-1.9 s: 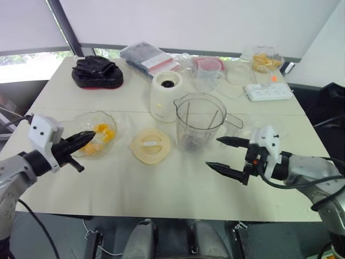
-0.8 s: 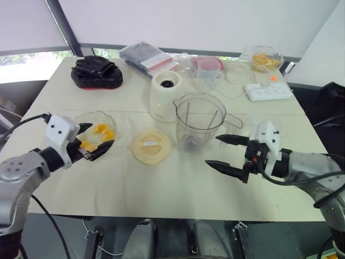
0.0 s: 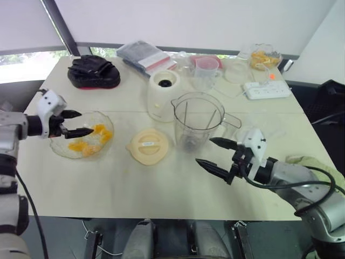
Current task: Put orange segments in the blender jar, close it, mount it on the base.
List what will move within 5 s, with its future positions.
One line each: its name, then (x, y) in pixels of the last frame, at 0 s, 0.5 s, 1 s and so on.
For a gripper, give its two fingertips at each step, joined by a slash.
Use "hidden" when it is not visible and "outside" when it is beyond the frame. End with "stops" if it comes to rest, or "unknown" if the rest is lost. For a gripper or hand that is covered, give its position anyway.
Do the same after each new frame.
left gripper: (82, 114)/(94, 131) (95, 126)/(103, 142) (99, 129)/(105, 143) (102, 132)/(108, 140) (102, 132)/(106, 136) (98, 129)/(104, 134) (95, 125)/(102, 132) (95, 122)/(103, 129) (99, 127)/(107, 134) (101, 130)/(110, 137) (102, 132)/(108, 137)
right gripper: (209, 139)/(195, 159) (211, 142)/(195, 160) (216, 141)/(198, 159) (219, 141)/(201, 158) (218, 140)/(200, 158) (214, 139)/(196, 157) (209, 137)/(193, 156) stops

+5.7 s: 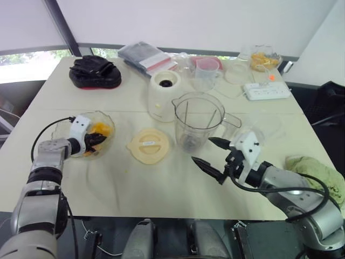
orange segment: (106, 131) (106, 131) (106, 131) (106, 130) (106, 130) (105, 130) (104, 130) (104, 130) (104, 130) (101, 129) (99, 128)
left gripper: (103, 135)/(107, 138) (94, 128)/(102, 134) (105, 122)/(112, 129) (102, 122)/(115, 132) (102, 123)/(114, 132) (101, 125)/(113, 132) (102, 126)/(110, 131) (103, 127)/(110, 130) (103, 127)/(109, 130) (99, 123)/(104, 126) (94, 119)/(98, 121)

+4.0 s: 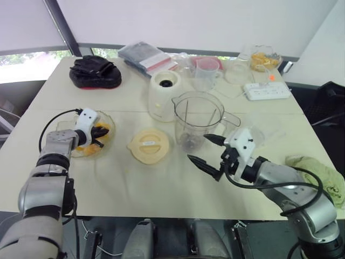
orange segment: (104, 130) (101, 129) (99, 128) (97, 126) (103, 112) (109, 99) (139, 77) (174, 61) (202, 90) (190, 137) (188, 139)
left gripper: (103, 127)/(109, 130) (99, 123)/(104, 126) (94, 119)/(98, 121) (91, 114)/(95, 116) (97, 98)/(101, 100) (103, 81)/(106, 84) (136, 54)/(139, 58) (175, 35)/(178, 40) (210, 61)/(212, 69) (206, 84)/(209, 103) (190, 73)/(196, 96)
right gripper: (203, 135)/(187, 155) (204, 136)/(188, 156) (205, 137)/(189, 157) (205, 138)/(190, 158) (206, 138)/(191, 158) (206, 138)/(191, 158) (210, 139)/(194, 157) (214, 141)/(197, 158) (222, 146)/(202, 161) (233, 150)/(212, 164) (258, 153)/(233, 162)

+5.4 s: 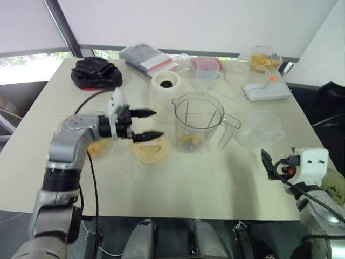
translucent measuring jug: (259, 128) (259, 128) (259, 128) (260, 129) (260, 131) (267, 132) (266, 104) (255, 76) (242, 82) (230, 88) (225, 90)
left gripper: (157, 112)/(164, 133) (165, 133)/(172, 155) (161, 131)/(169, 154) (161, 131)/(169, 154) (161, 131)/(169, 154) (160, 130)/(168, 152) (163, 125)/(173, 146) (164, 119)/(175, 139) (165, 116)/(176, 135) (165, 113)/(177, 132) (165, 112)/(178, 131)
right gripper: (292, 148)/(262, 149) (303, 142)/(277, 140) (299, 136)/(275, 135) (292, 132)/(277, 132) (284, 127)/(279, 128) (289, 125)/(285, 127) (292, 90)/(288, 92) (284, 52)/(279, 55) (267, 54)/(263, 57) (251, 55)/(248, 59) (245, 56)/(242, 59)

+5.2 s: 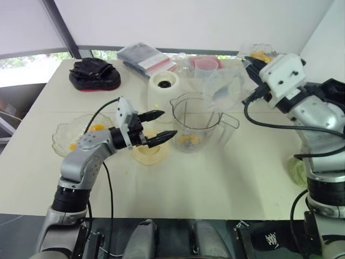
translucent measuring jug: (225, 90) (243, 90) (263, 102) (272, 131) (271, 131) (270, 128) (266, 119) (264, 127) stops
left gripper: (165, 112)/(178, 131) (163, 112)/(176, 131) (161, 113)/(174, 133) (159, 116)/(168, 139) (158, 126)/(165, 151) (158, 131)/(164, 157) (158, 130)/(164, 156) (157, 130)/(164, 155) (158, 129)/(165, 154) (157, 129)/(164, 154) (149, 129)/(155, 152)
right gripper: (245, 56)/(242, 59) (268, 71)/(264, 74) (290, 95)/(286, 98) (300, 127)/(296, 130) (299, 129)/(294, 131) (297, 127)/(293, 130) (292, 119)/(288, 121) (288, 130)/(283, 132) (291, 138)/(276, 137) (291, 148)/(268, 144) (275, 150)/(253, 152)

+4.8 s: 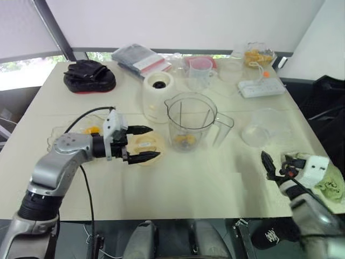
beige blender lid: (146, 148) (147, 148) (149, 147) (149, 147) (149, 147) (149, 147) (149, 144) (151, 130) (149, 125) (143, 120) (134, 112)
left gripper: (153, 129)/(161, 153) (142, 128)/(144, 149) (143, 133)/(144, 151) (147, 135)/(147, 151) (148, 138)/(148, 154) (150, 141)/(150, 151) (150, 138)/(151, 145) (151, 125)/(153, 131) (148, 119)/(150, 126) (142, 115)/(144, 122) (133, 106)/(136, 114)
right gripper: (287, 155)/(263, 151) (252, 139)/(233, 153) (239, 140)/(220, 152) (240, 142)/(219, 154) (234, 145)/(214, 160) (234, 145)/(213, 160) (237, 143)/(215, 156) (245, 135)/(222, 141) (243, 126)/(219, 131) (239, 122)/(216, 127) (228, 123)/(216, 125)

